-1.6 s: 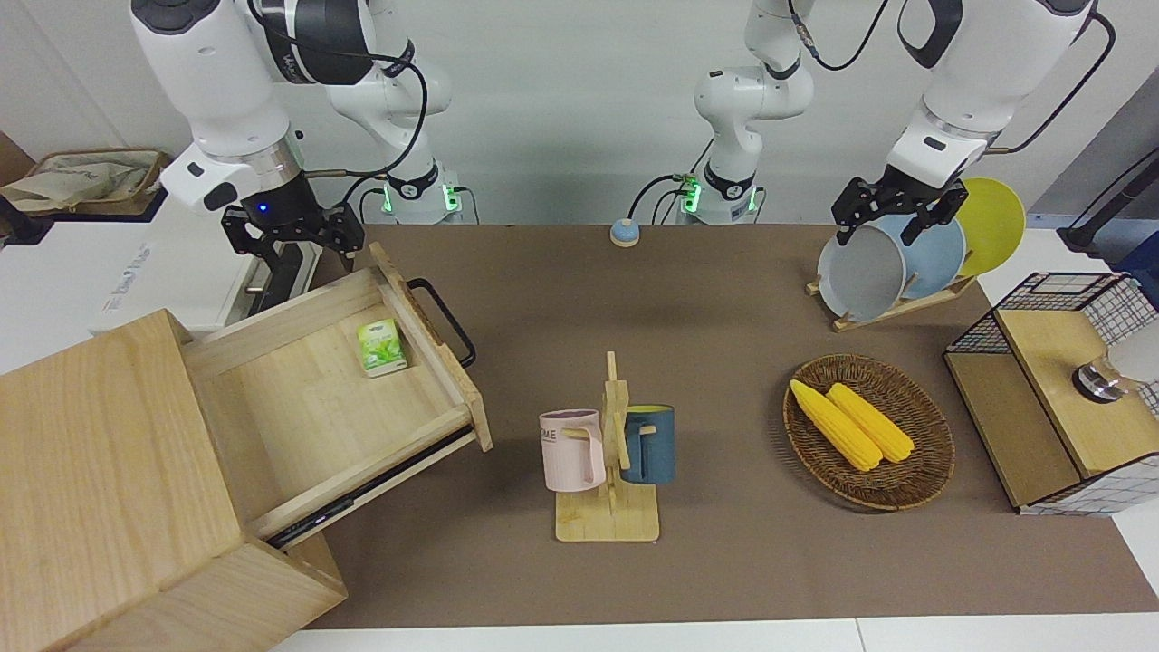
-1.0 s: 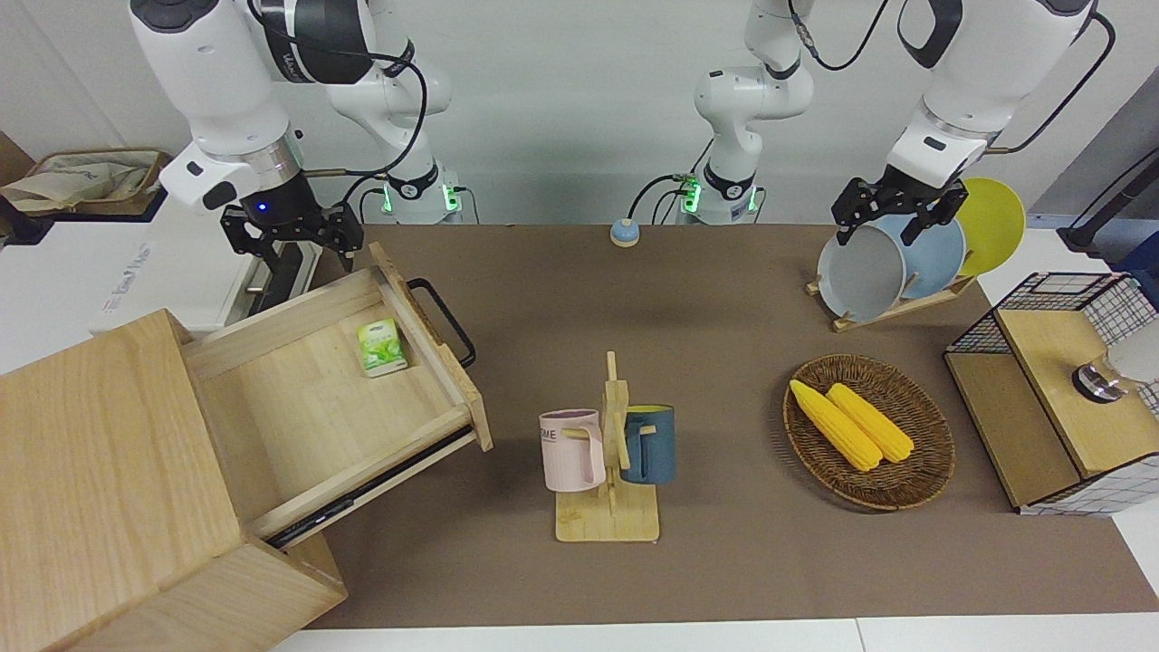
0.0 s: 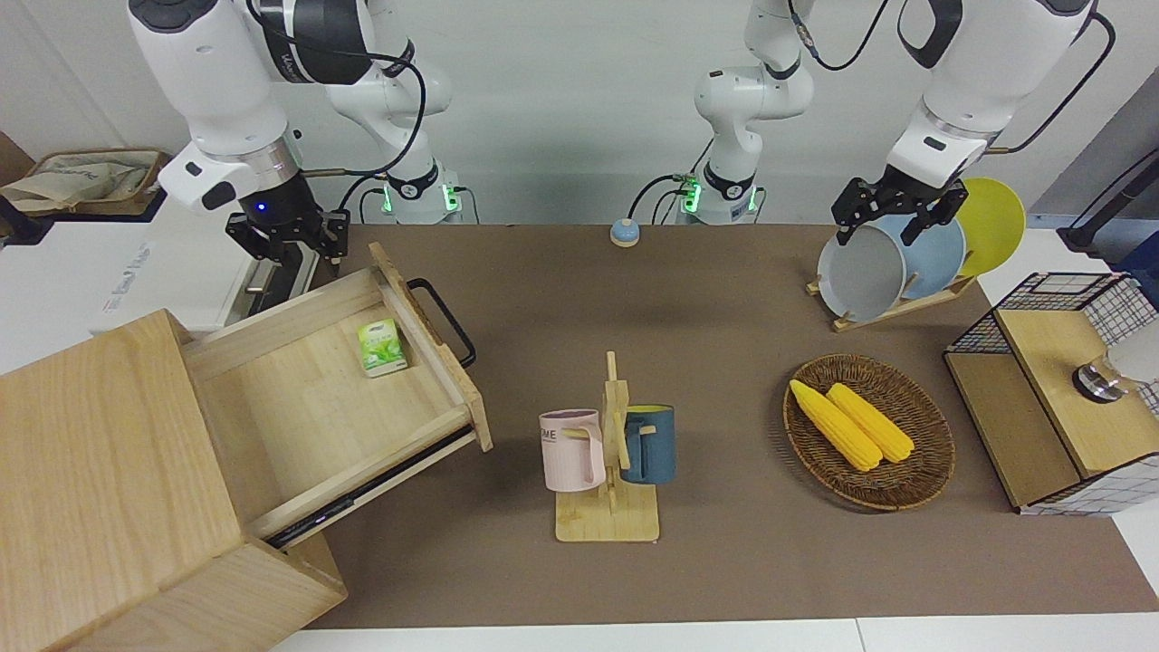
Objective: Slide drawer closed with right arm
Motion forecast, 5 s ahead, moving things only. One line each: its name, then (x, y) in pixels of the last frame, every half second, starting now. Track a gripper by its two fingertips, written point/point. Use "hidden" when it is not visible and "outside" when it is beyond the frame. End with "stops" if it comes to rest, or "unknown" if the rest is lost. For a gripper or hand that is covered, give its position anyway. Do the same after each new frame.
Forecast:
robot's right gripper: (295, 273)/(336, 271) (315, 274)/(316, 274) (310, 264)/(311, 264) (307, 219)/(308, 219) (317, 191)/(318, 191) (407, 180)/(407, 180) (479, 199)/(480, 199) (492, 250)/(492, 250) (502, 280)/(503, 280) (512, 303)/(512, 304) (491, 325)/(491, 325)

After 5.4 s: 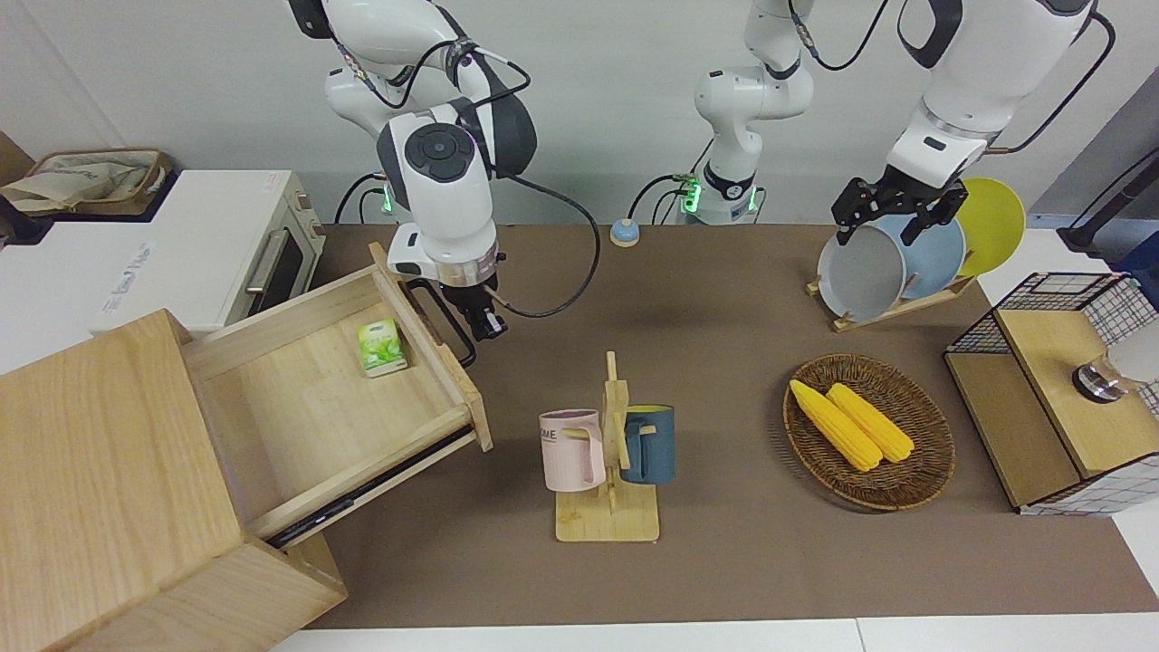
wooden drawer with black handle: (330, 393) (311, 402) (278, 418) (241, 435) (212, 451) (182, 465) (159, 478) (142, 486) (134, 491) stops
small green box: (382, 348) (362, 356) (327, 373) (290, 390) (261, 405) (231, 419) hidden hidden hidden hidden hidden
robot's right gripper: (481, 334)/(481, 335) (457, 351)/(457, 351) (429, 370)/(429, 370) (394, 384)/(394, 385) (368, 395)/(368, 396) (336, 400)/(336, 400) (309, 403)/(310, 403) (292, 406)/(292, 406) (287, 409)/(287, 409) (293, 409)/(294, 409) (378, 384)/(378, 384)

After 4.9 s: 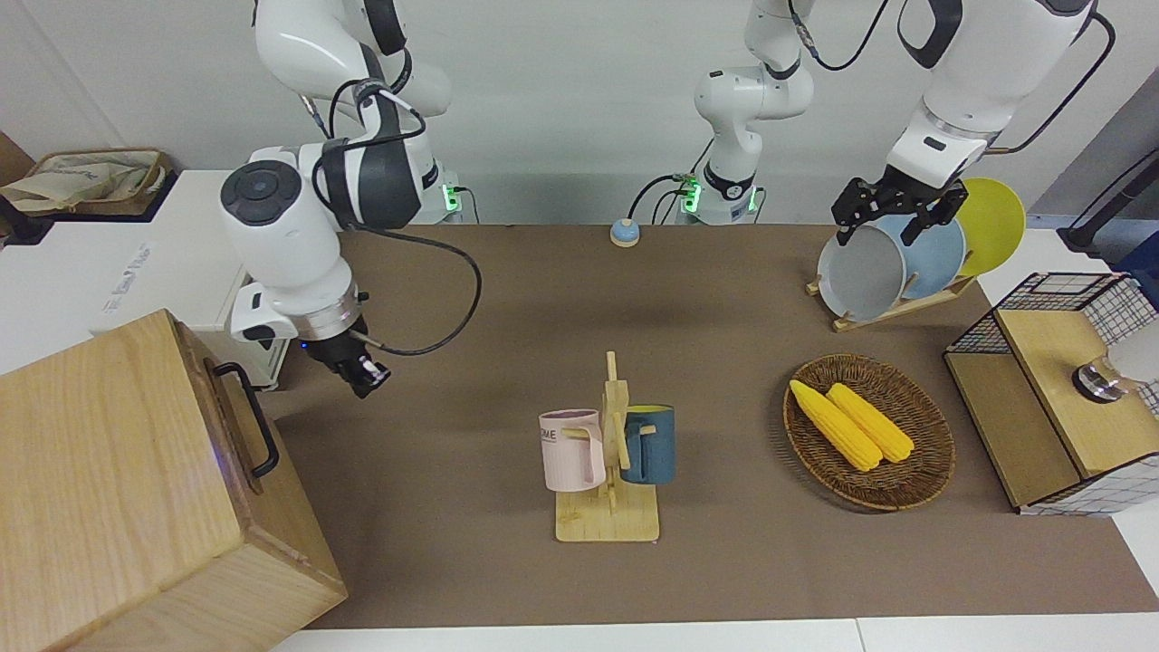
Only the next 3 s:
robot's right gripper: (364, 391)/(364, 391) (418, 342)/(419, 342) (380, 298)/(381, 299) (348, 283)/(349, 283) (331, 281)/(356, 279) (303, 276)/(367, 273) (297, 271)/(362, 268)

